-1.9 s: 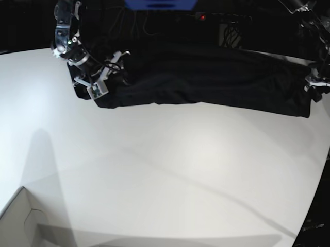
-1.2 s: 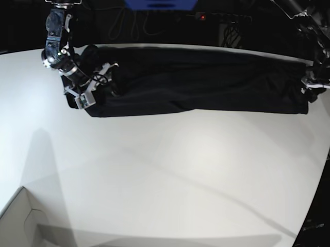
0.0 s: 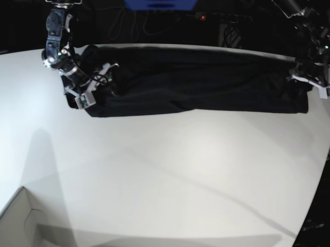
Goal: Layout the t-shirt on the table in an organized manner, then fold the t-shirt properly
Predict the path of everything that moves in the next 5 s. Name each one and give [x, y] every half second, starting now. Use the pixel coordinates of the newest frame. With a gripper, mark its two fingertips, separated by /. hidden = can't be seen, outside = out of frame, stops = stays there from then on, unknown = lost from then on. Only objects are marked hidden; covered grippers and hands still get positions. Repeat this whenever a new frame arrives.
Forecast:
black t-shirt: [186, 82] [185, 83] [184, 83] [189, 84] [188, 85] [165, 84] [160, 84] [156, 84] [153, 83] stops
robot's left gripper: [304, 91]/[293, 95] [301, 93]/[291, 96] [293, 96]/[291, 97] [304, 103]/[302, 104] [296, 116]/[293, 117] [242, 110]/[239, 109] [202, 106]/[199, 105] [182, 109]/[179, 107] [167, 107]/[164, 104] [167, 107]/[164, 104] [158, 97]/[153, 90]
robot's right gripper: [115, 91]/[99, 98] [115, 92]/[99, 99] [115, 92]/[99, 99] [116, 99]/[98, 108] [114, 93]/[95, 103] [89, 98]/[70, 105] [79, 96]/[60, 102] [80, 93]/[61, 99] stops

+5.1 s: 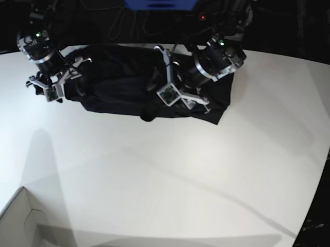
black t-shirt: [152, 82] [152, 82] [152, 82] [151, 82] [151, 82] [153, 83] [157, 84] [165, 86] [177, 87] [192, 87] [201, 89]
robot's left gripper: [161, 100]/[150, 86] [187, 114]/[169, 97] [175, 89]/[161, 71] [186, 103]/[170, 85] [245, 108]/[226, 97] [244, 112]/[225, 101] [272, 117]/[251, 110] [290, 105]/[270, 101] [289, 98]/[271, 94] [289, 98]/[270, 94] [283, 101]/[265, 99]
robot's right gripper: [80, 93]/[61, 100] [80, 93]/[60, 100] [80, 94]/[60, 100] [68, 94]/[49, 98] [75, 82]/[57, 85] [86, 77]/[68, 79] [90, 83]/[89, 83] [99, 104]/[97, 104] [148, 101]/[146, 102] [196, 100]/[194, 102] [206, 107]/[205, 109]

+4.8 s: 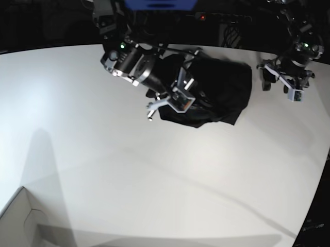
black t-shirt: [201, 89] [202, 89] [206, 90] [213, 91] [217, 91] [210, 91] [203, 92] stops
robot's left gripper: [282, 92]/[264, 89] [261, 101]/[260, 101] [252, 88]/[252, 88] [249, 86]/[249, 86] [247, 80]/[247, 80] [264, 74]/[264, 74] [263, 80]/[263, 80] [263, 82]/[263, 82] stops
robot's right gripper: [207, 106]/[205, 108] [206, 107]/[205, 108] [220, 113]/[219, 115] [250, 107]/[249, 109] [254, 95]/[253, 98] [230, 126]/[219, 141] [169, 110]/[152, 124] [179, 101]/[162, 116] [191, 89]/[175, 105] [183, 100]/[182, 101] [195, 101]/[195, 102]

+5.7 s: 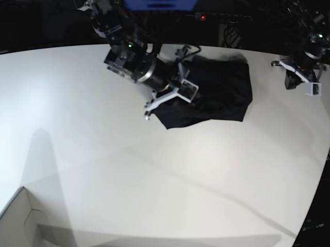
black t-shirt: [202, 92] [202, 92] [202, 92] [203, 91] [206, 89] [211, 87] [212, 86] [212, 86] [212, 86] [212, 86] [227, 95]
robot's left gripper: [287, 88]/[287, 88] [285, 92]/[285, 92] [272, 96]/[272, 96] [269, 96]/[269, 96] [261, 96]/[261, 96] [265, 96]/[265, 96] [288, 93]/[288, 93] [294, 123]/[282, 122] [245, 115]/[229, 110] [239, 111]/[238, 110] [265, 129]/[264, 129]
robot's right gripper: [195, 98]/[191, 105] [183, 93]/[170, 110] [181, 94]/[172, 106] [178, 100]/[177, 101] [230, 86]/[229, 88] [246, 74]/[246, 75] [252, 72]/[249, 83] [196, 85]/[185, 99] [160, 86]/[148, 98] stops

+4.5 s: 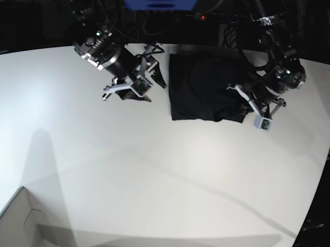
black t-shirt: [212, 86] [227, 95] [233, 91] [239, 91] [239, 90] [238, 90] [238, 90] [238, 91] [227, 102] [187, 110] [157, 107]
robot's left gripper: [239, 111]/[238, 110] [265, 129]/[264, 129] [277, 113]/[276, 112] [297, 110]/[278, 109] [298, 78]/[278, 81] [308, 77]/[288, 81] [278, 78]/[260, 82] [277, 85]/[261, 90] [254, 108]/[250, 108] [207, 138]/[203, 134] [152, 137]/[151, 132]
robot's right gripper: [161, 88]/[148, 99] [161, 87]/[149, 99] [162, 87]/[149, 99] [162, 89]/[149, 101] [162, 91]/[149, 103] [159, 88]/[146, 101] [157, 88]/[145, 100] [156, 88]/[143, 100] [120, 95]/[106, 105] [85, 93]/[70, 99] [58, 81]/[43, 82]

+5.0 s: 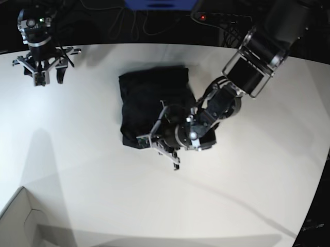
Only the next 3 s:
robot's left gripper: [152, 137]/[151, 132] [143, 138]/[142, 127] [163, 200]/[151, 177] [294, 142]/[274, 133] [309, 34]/[309, 34] [259, 9]/[259, 9] [234, 5]/[234, 5]
robot's right gripper: [58, 81]/[43, 82] [53, 73]/[39, 73] [53, 72]/[39, 73] [27, 49]/[23, 48] [62, 12]/[62, 11] [112, 5]/[111, 5] [77, 0]/[77, 0]

